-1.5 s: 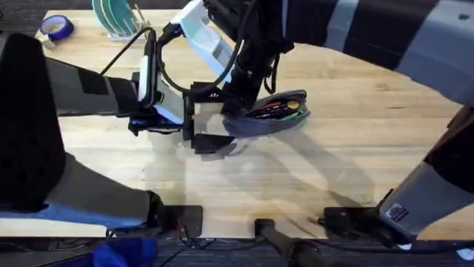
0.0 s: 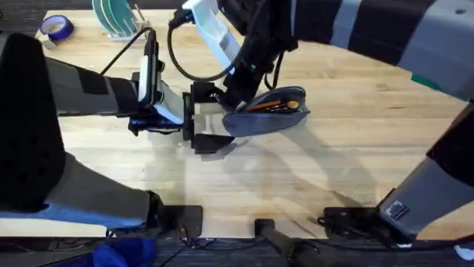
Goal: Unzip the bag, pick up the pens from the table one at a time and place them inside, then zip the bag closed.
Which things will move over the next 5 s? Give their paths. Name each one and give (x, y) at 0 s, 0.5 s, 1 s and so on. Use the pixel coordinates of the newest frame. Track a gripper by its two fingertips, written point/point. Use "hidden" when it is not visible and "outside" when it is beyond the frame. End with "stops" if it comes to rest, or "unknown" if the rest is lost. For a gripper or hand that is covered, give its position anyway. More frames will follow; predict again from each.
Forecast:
robot's left gripper: (231, 103)/(233, 135) (231, 103)/(233, 135) (231, 102)/(233, 135) (231, 102)/(233, 135) (233, 104)/(235, 137) (238, 107)/(239, 140) (238, 116)/(238, 130) (238, 121)/(238, 122) stops
robot's right gripper: (226, 106)/(226, 106) (224, 104)/(224, 104) (227, 108)/(227, 108) (233, 108)/(233, 108) (229, 108)/(229, 108) (229, 108)/(230, 108) (230, 109)/(230, 109) (230, 110)/(230, 110) (241, 108)/(241, 108) (250, 102)/(250, 102) (268, 101)/(268, 101)

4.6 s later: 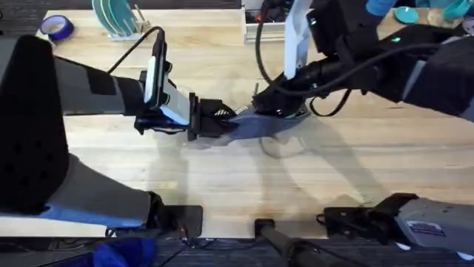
robot's left gripper: (238, 121)/(238, 121) (238, 121)/(238, 121) (238, 121)/(238, 121) (238, 121)/(238, 121) (238, 121)/(238, 121) (238, 121)/(238, 121) (238, 121)/(238, 121) (238, 121)/(238, 121) (238, 105)/(239, 139) (237, 104)/(238, 136) (234, 74)/(235, 109)
robot's right gripper: (254, 100)/(254, 100) (271, 101)/(271, 101) (285, 100)/(285, 100) (303, 98)/(303, 98) (314, 99)/(314, 98) (318, 104)/(318, 104) (321, 102)/(321, 102) (316, 109)/(344, 93) (320, 105)/(348, 86) (322, 113)/(343, 81) (332, 134)/(350, 95)

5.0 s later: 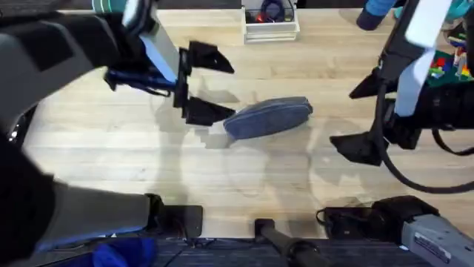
robot's left gripper: (234, 74)/(235, 109) (233, 62)/(237, 102) (257, 73)/(263, 113) (268, 80)/(275, 113) (267, 89)/(274, 119) (268, 90)/(275, 120) (266, 93)/(272, 122) (268, 103)/(269, 112) (268, 108)/(268, 108) stops
robot's right gripper: (332, 134)/(350, 95) (340, 138)/(356, 95) (350, 138)/(366, 96) (352, 126)/(367, 88) (351, 126)/(366, 88) (351, 126)/(366, 88) (351, 126)/(366, 88) (351, 126)/(366, 88) (349, 126)/(361, 85) (338, 123)/(336, 83) (328, 122)/(322, 86)

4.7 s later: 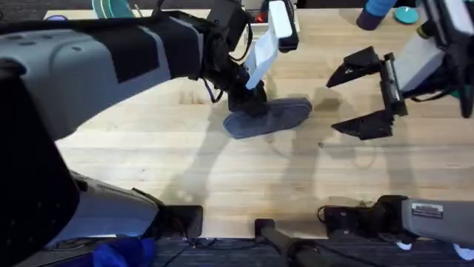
robot's right gripper: (334, 124)/(329, 86) (325, 121)/(319, 87) (313, 122)/(305, 91) (313, 123)/(305, 95) (310, 108)/(309, 107) (310, 108)/(310, 108) (312, 106)/(312, 106) (315, 106)/(315, 106) (316, 108)/(316, 107) (321, 111)/(321, 111) (333, 113)/(333, 113)

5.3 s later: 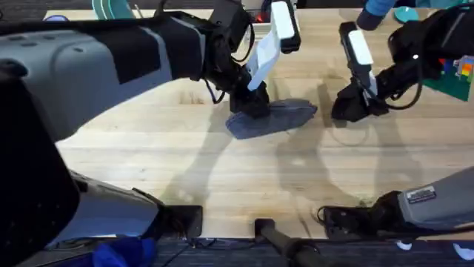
robot's left gripper: (270, 109)/(270, 109) (270, 109)/(270, 109) (270, 109)/(270, 109) (270, 109)/(270, 109) (270, 109)/(270, 109) (268, 100)/(271, 120) (265, 98)/(270, 127) (261, 99)/(269, 127) (251, 90)/(261, 125) (217, 96)/(241, 129) (201, 86)/(231, 117)
robot's right gripper: (332, 115)/(332, 115) (333, 126)/(329, 110) (331, 130)/(324, 103) (328, 120)/(324, 88) (327, 119)/(322, 85) (326, 119)/(321, 85) (326, 118)/(321, 85) (329, 123)/(327, 96) (343, 115)/(347, 83) (381, 116)/(423, 90) (391, 116)/(442, 95)

